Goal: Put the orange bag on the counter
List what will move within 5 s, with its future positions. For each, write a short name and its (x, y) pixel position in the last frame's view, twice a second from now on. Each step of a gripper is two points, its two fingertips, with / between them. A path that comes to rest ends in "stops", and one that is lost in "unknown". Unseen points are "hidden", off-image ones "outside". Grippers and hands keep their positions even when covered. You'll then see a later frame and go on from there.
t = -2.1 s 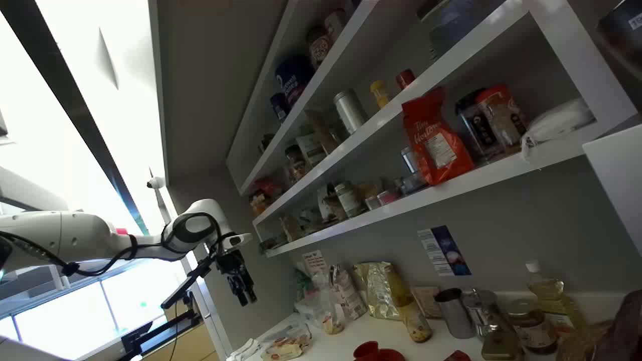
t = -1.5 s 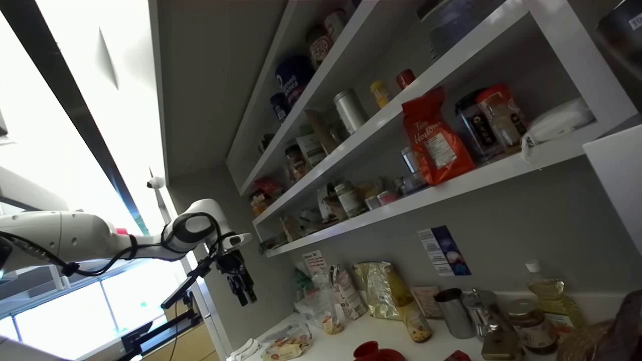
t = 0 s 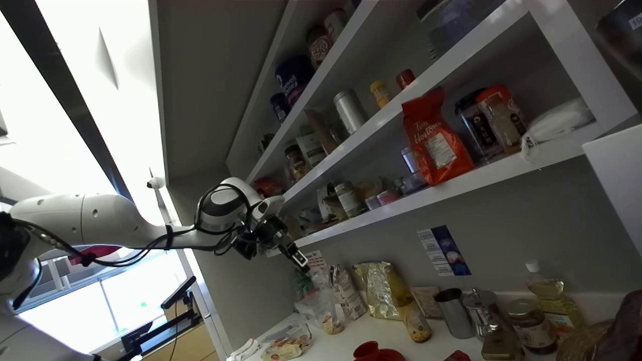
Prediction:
gripper: (308, 263)/(310, 270) (310, 236)/(315, 245) (342, 223)/(342, 234) (381, 157)/(380, 180) (404, 126)/(403, 149) (418, 137)/(411, 155) (428, 140)/(416, 154) (425, 145)/(411, 156) (430, 145)/(415, 156) (443, 149)/(429, 158) (441, 153)/(436, 156)

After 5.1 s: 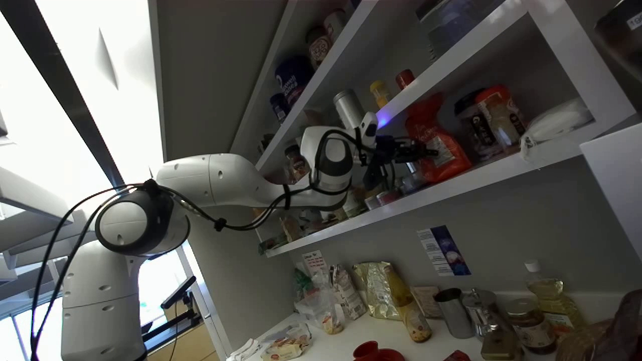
orange coffee bag: (434, 141) (403, 151) (355, 168) (313, 217) (315, 255) (316, 289) (318, 311) (325, 323) (328, 324) (324, 326) (318, 334)
gripper: (439, 154)/(437, 155) (422, 161)/(422, 161) (360, 184)/(361, 185) (313, 229)/(313, 229) (313, 264)/(313, 264) (314, 301)/(313, 301) (317, 321)/(317, 322) (325, 333)/(324, 333) (328, 333)/(328, 333) (324, 335)/(324, 335) (321, 347)/(317, 350)

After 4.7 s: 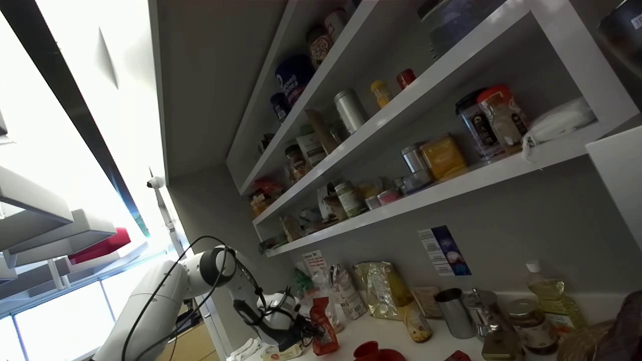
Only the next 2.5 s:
gripper: (322, 337)/(322, 337) (320, 351)/(313, 354) (311, 341)/(296, 346) (286, 325)/(270, 328) (284, 298)/(269, 302) (281, 284)/(265, 290)

